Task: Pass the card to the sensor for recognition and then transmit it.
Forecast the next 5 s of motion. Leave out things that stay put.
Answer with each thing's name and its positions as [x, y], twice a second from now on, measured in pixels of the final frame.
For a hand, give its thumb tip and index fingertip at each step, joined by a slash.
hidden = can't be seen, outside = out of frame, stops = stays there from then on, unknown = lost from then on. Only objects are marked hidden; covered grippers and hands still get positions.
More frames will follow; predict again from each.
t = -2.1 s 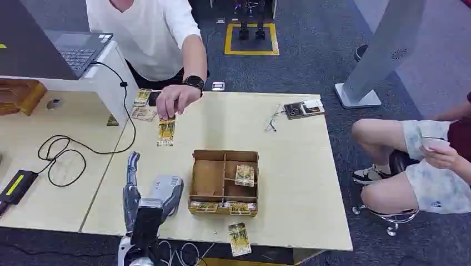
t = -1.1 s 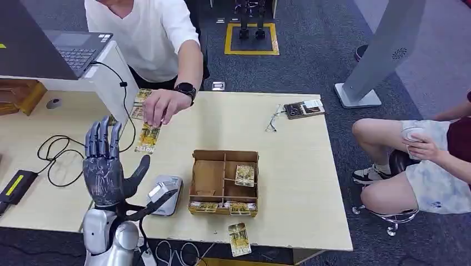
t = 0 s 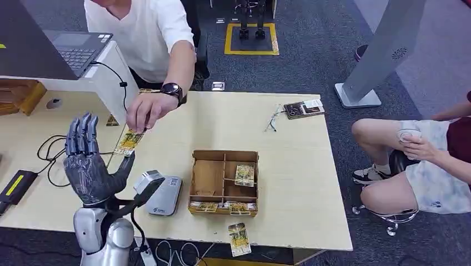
yellow printed card: [130, 141] [122, 140] [122, 140] [138, 152] [153, 165] [165, 181] [165, 179] [152, 178] [140, 177] [138, 157] [144, 136]
white handheld device: [410, 136] [410, 136] [410, 146] [408, 152] [407, 159] [397, 164] [390, 172] [396, 168] [402, 163] [412, 139] [394, 120]
robot hand: [132, 152]/[96, 115] [119, 144]/[120, 139] [120, 144]/[121, 139] [135, 157]/[132, 152] [149, 170]/[143, 165] [158, 181]/[153, 176] [158, 180]/[153, 175] [147, 180]/[142, 175] [135, 180]/[131, 176] [133, 162]/[130, 157] [139, 140]/[138, 134]
human hand, with wristwatch on the left: [130, 126]/[132, 132] [125, 126]/[129, 133] [186, 120]/[192, 120] [203, 118]/[208, 117] [219, 116]/[224, 114] [219, 116]/[224, 114] [219, 116]/[224, 114] [220, 116]/[225, 114] [220, 116]/[225, 114] [210, 112]/[215, 112] [187, 101]/[191, 107]
human hand on the right: [405, 137]/[399, 143] [404, 137]/[398, 142] [414, 143]/[400, 149] [411, 148]/[399, 156] [408, 154]/[398, 163] [396, 159]/[392, 171] [389, 167]/[383, 176] [395, 162]/[389, 174] [401, 158]/[396, 171] [413, 135]/[401, 141] [393, 121]/[384, 123]

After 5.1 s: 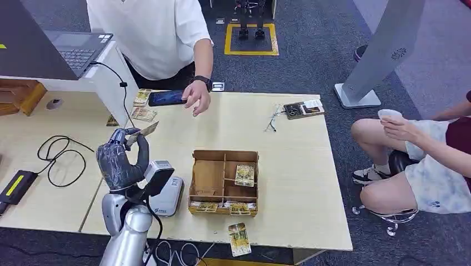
yellow printed card: [145, 132] [150, 120] [152, 108] [149, 99] [142, 96] stops
white handheld device: [391, 116] [386, 118] [386, 119] [412, 126] [455, 137] [451, 137] [446, 137] [441, 137] [434, 137] [427, 137] [427, 136]
robot hand: [141, 136]/[139, 130] [144, 127]/[143, 121] [150, 131]/[142, 117] [159, 141]/[135, 118] [167, 153]/[125, 122] [181, 177]/[152, 145] [195, 202]/[179, 168] [205, 217]/[197, 182] [208, 217]/[203, 181] [211, 217]/[209, 181] [210, 214]/[209, 187]
human hand, with wristwatch on the left: [183, 99]/[186, 107] [159, 97]/[162, 109] [156, 99]/[155, 108] [152, 96]/[151, 101] [137, 90]/[140, 95] [168, 98]/[172, 101] [199, 107]/[203, 107] [217, 112]/[222, 111] stops
human hand on the right: [389, 118]/[380, 120] [384, 119]/[375, 122] [384, 121]/[375, 124] [408, 126]/[399, 129] [447, 134]/[438, 138] [443, 134]/[435, 140] [439, 133]/[433, 141] [434, 133]/[429, 141] [429, 134]/[422, 138] [424, 135]/[416, 136] [425, 135]/[416, 135]

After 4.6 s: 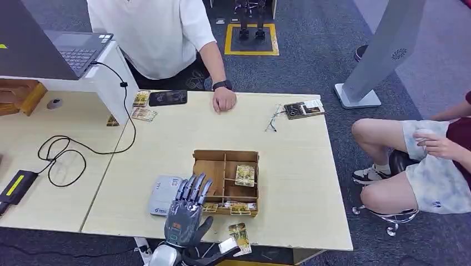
yellow printed card: [207, 207] [207, 207] [207, 207] [207, 205] [209, 184] [195, 155] [185, 144] [174, 133] [164, 112] [148, 99] [142, 97]
white handheld device: [426, 137] [428, 136] [430, 136] [436, 133] [439, 112] [403, 115] [390, 118] [378, 121] [383, 121] [413, 127] [434, 131]
robot hand: [211, 217]/[210, 181] [209, 213]/[209, 189] [207, 210]/[208, 197] [205, 206]/[207, 201] [204, 186]/[207, 181] [190, 158]/[193, 153] [180, 147]/[181, 141] [171, 135]/[170, 129] [186, 151]/[170, 121] [188, 157]/[163, 122] [188, 159]/[160, 124]
human hand, with wristwatch on the left: [217, 112]/[222, 110] [217, 112]/[222, 110] [217, 112]/[222, 110] [217, 112]/[222, 110] [212, 107]/[218, 109] [187, 98]/[184, 112] [184, 112]/[181, 123] [182, 126]/[178, 134] [170, 107]/[167, 111] [150, 92]/[150, 96] [141, 87]/[144, 91]
human hand on the right: [423, 135]/[414, 135] [425, 135]/[416, 135] [427, 135]/[418, 135] [433, 131]/[426, 129] [440, 114]/[431, 112] [403, 117]/[393, 118] [394, 116]/[381, 121] [385, 116]/[369, 123] [390, 116]/[373, 123] [414, 124]/[402, 126] [432, 129]/[422, 128]

